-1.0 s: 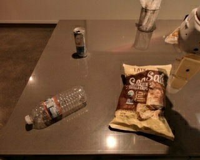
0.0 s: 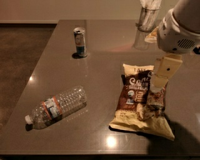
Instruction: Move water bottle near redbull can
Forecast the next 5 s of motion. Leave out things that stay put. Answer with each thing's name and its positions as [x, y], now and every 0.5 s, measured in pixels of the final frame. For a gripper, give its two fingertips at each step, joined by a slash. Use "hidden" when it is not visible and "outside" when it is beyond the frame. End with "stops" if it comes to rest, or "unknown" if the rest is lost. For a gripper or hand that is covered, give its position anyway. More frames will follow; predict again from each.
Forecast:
clear plastic water bottle: [57, 108] [57, 108] [57, 108] [57, 107] [57, 107] [57, 107] [62, 98] [70, 84] [78, 69] [80, 57] [79, 52]
robot gripper with yellow fingers: [154, 92]/[143, 43] [133, 96]/[118, 49] [112, 102]/[98, 57] [98, 105]/[86, 66] [91, 105]/[81, 77] [84, 106]/[76, 88] [86, 98]/[80, 85] [93, 87]/[89, 75] [99, 74]/[97, 63] [99, 63]/[98, 53] [97, 59]/[96, 50]

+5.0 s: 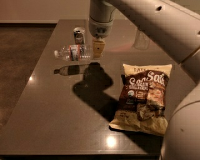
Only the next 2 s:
clear plastic water bottle: [79, 52] [81, 54] [82, 56] stops
robot gripper with yellow fingers: [97, 59]/[96, 50] [98, 60]/[97, 51] [98, 62]/[97, 52] [99, 63]/[98, 51] [98, 66]/[97, 47]

